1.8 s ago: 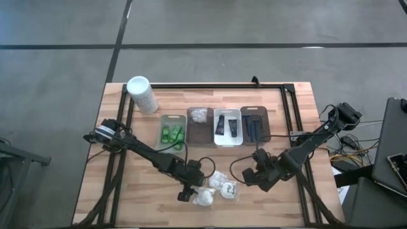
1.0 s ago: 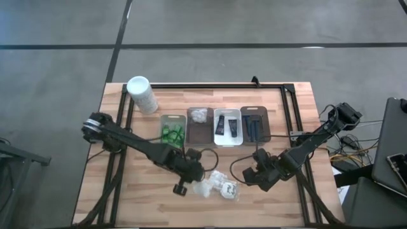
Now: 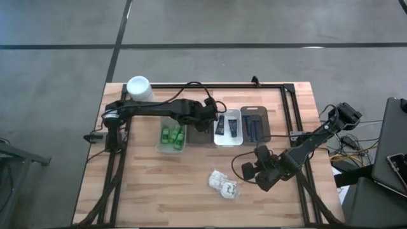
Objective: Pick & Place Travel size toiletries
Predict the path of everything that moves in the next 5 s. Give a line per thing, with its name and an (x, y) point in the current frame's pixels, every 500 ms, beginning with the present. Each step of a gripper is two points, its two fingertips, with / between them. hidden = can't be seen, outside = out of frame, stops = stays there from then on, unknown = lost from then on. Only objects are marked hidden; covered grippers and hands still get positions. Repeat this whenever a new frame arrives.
robot's left gripper: (199, 107)/(199, 108) (198, 115)/(197, 116) (203, 113)/(197, 117) (204, 107)/(197, 114) (206, 152)/(200, 163) (204, 162)/(200, 175) (203, 165)/(199, 178) stops
robot's right gripper: (243, 168)/(255, 164) (243, 168)/(254, 165) (243, 170)/(255, 166) (242, 177)/(253, 170) (240, 188)/(249, 177) (236, 203)/(245, 191) (224, 209)/(237, 207) (216, 210)/(229, 208) (221, 208)/(234, 204) (232, 206)/(239, 190) (233, 201)/(239, 186)

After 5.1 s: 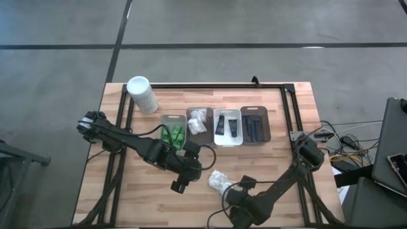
clear-wrapped white packet with dark print: (229, 190) (227, 181) (227, 183) (226, 183) (226, 183) (226, 183) (227, 183) (227, 182) (227, 182) (226, 181) (223, 179)
robot's left gripper: (201, 165)/(196, 178) (201, 165)/(196, 178) (200, 165)/(197, 178) (202, 172)/(199, 184) (202, 177)/(200, 189) (219, 184)/(217, 196) (218, 185)/(217, 196) (218, 182)/(218, 192) stops
robot's right gripper: (232, 201)/(238, 186) (223, 188)/(231, 174) (228, 184)/(240, 173) (234, 181)/(248, 174) (234, 181)/(243, 172) (233, 186)/(239, 175) (233, 191)/(236, 178) (230, 192)/(234, 180) (227, 188)/(232, 178) (228, 188)/(231, 183) (227, 187)/(227, 186)

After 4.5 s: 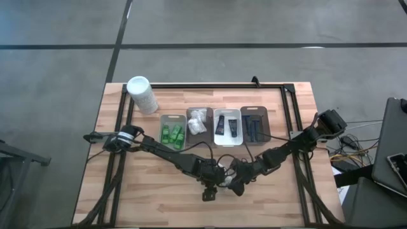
clear-wrapped white packet with dark print: (226, 181) (223, 179) (221, 178) (219, 176) (217, 177) (216, 177) (216, 173) (214, 162) (206, 143) (199, 133) (201, 133)
robot's left gripper: (218, 182)/(217, 192) (217, 179)/(217, 190) (202, 156)/(204, 169) (217, 152)/(215, 166) (223, 163)/(220, 176) (220, 171)/(219, 175) (217, 171)/(216, 172) (212, 162)/(212, 163) (191, 134)/(191, 135) (185, 128)/(184, 129) (193, 131)/(193, 132)
robot's right gripper: (228, 188)/(231, 183) (227, 187)/(227, 186) (225, 183)/(226, 183) (225, 182)/(225, 181) (224, 184)/(224, 183) (224, 183)/(225, 183) (226, 183)/(228, 177) (235, 175)/(241, 164) (229, 159)/(236, 147) (213, 151)/(219, 135) (209, 147)/(215, 130)

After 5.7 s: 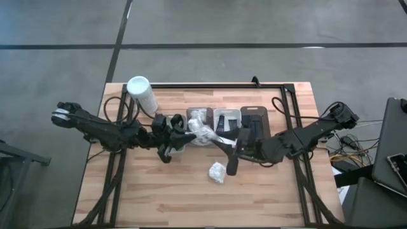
clear-wrapped white packet with dark print: (205, 134) (206, 135) (213, 135) (206, 127) (198, 121) (199, 129) stops
robot's left gripper: (195, 132)/(194, 133) (200, 135)/(200, 140) (186, 121)/(189, 132) (169, 114)/(175, 124) (166, 105)/(173, 115) (169, 103)/(175, 113) (175, 105)/(179, 116) (183, 114)/(186, 125) (184, 129)/(186, 137) (174, 158)/(176, 166) (178, 170)/(181, 179)
robot's right gripper: (212, 140)/(214, 134) (214, 137)/(214, 136) (224, 139)/(224, 139) (207, 128)/(207, 128) (198, 124)/(198, 124) (202, 124)/(204, 122) (210, 130)/(216, 122) (220, 167)/(225, 158) (221, 173)/(226, 164) (221, 180)/(224, 173) (224, 180)/(225, 178)

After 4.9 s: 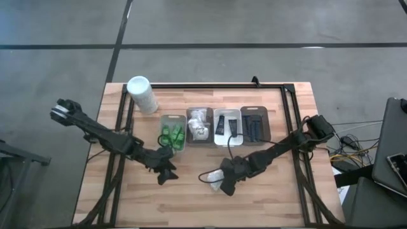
crinkled white square packet: (216, 179) (214, 179) (212, 172) (210, 168) (209, 166) (210, 165) (210, 165) (210, 165) (209, 161) (205, 148) (200, 132)
robot's left gripper: (176, 169)/(178, 178) (185, 172)/(186, 182) (192, 161)/(192, 171) (200, 154)/(199, 162) (210, 157)/(211, 166) (205, 148)/(208, 157) (210, 150)/(213, 160) (213, 154)/(214, 161) (214, 153)/(214, 153) (208, 147)/(208, 147) (199, 123)/(199, 123)
robot's right gripper: (224, 181)/(225, 178) (222, 179)/(222, 179) (221, 171)/(221, 171) (216, 164)/(216, 164) (216, 163)/(216, 163) (219, 162)/(219, 162) (219, 162)/(219, 162) (219, 162)/(219, 162) (219, 162)/(219, 162) (222, 163)/(224, 152) (230, 159)/(237, 146)

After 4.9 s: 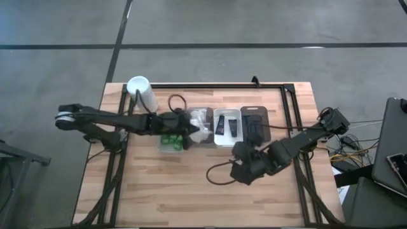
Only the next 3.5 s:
robot's left gripper: (200, 129)/(200, 129) (197, 118)/(197, 118) (201, 121)/(201, 121) (196, 123)/(200, 127) (184, 119)/(188, 125) (173, 109)/(175, 114) (165, 120)/(162, 128) (149, 122)/(145, 131)
robot's right gripper: (230, 160)/(237, 146) (229, 155)/(239, 142) (230, 156)/(240, 145) (231, 158)/(241, 147) (231, 160)/(241, 147) (225, 167)/(232, 154) (240, 166)/(236, 156) (263, 152)/(257, 145)

